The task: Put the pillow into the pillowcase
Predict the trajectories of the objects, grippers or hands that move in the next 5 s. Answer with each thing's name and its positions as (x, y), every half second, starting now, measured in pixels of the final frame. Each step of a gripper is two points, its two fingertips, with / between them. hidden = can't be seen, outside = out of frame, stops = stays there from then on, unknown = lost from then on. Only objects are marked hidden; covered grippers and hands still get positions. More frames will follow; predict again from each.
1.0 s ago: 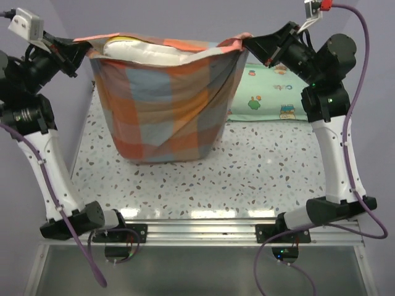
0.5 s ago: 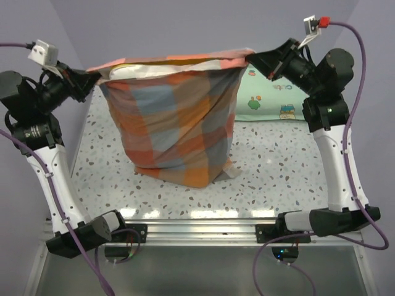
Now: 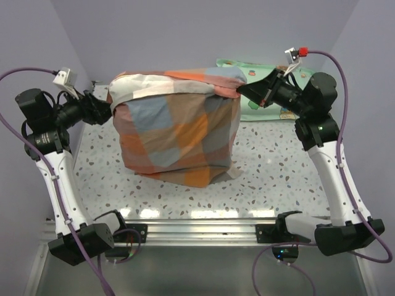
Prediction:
checkered pillowcase: (177, 126) (177, 125) (167, 83) (159, 76) (178, 84) (170, 103) (157, 88) (151, 78) (175, 77) (175, 120) (168, 143)
white pillow: (174, 125) (174, 125) (166, 89) hidden hidden hidden hidden hidden hidden hidden hidden
robot's left gripper: (107, 102)/(118, 105) (107, 92)/(116, 93) (71, 6)/(71, 6) (63, 18)/(63, 18) (43, 16)/(43, 16) (67, 3)/(67, 3) outside (28, 10)/(28, 10) (16, 14)/(16, 14) (16, 17)/(16, 17) (85, 75)/(85, 75)
robot's right gripper: (239, 87)/(239, 87) (239, 87)/(239, 87) (267, 12)/(267, 12) (253, 20)/(253, 20) (305, 0)/outside (241, 7)/(241, 7) (237, 4)/(237, 4) (261, 11)/(261, 11) outside outside (211, 53)/(211, 53)

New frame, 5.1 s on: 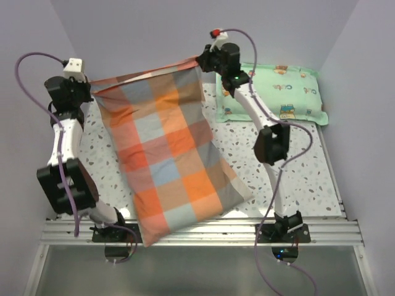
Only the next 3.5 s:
checkered pillowcase: (167, 149) (164, 155) (164, 155) (166, 161) (154, 164) (151, 160) (146, 132) (145, 121)
robot's left gripper: (88, 85)/(88, 85) (73, 96)/(90, 95) (104, 95)/(114, 99) (126, 135)/(127, 137) (102, 135)/(115, 144) (163, 155)/(161, 174) (155, 124)/(162, 138) (151, 101)/(162, 114)
robot's right gripper: (198, 59)/(198, 59) (190, 98)/(206, 89) (185, 135)/(195, 126) (204, 160)/(215, 153) (198, 118)/(212, 108) (236, 115)/(253, 104) (240, 124)/(258, 114) (239, 123)/(256, 115)

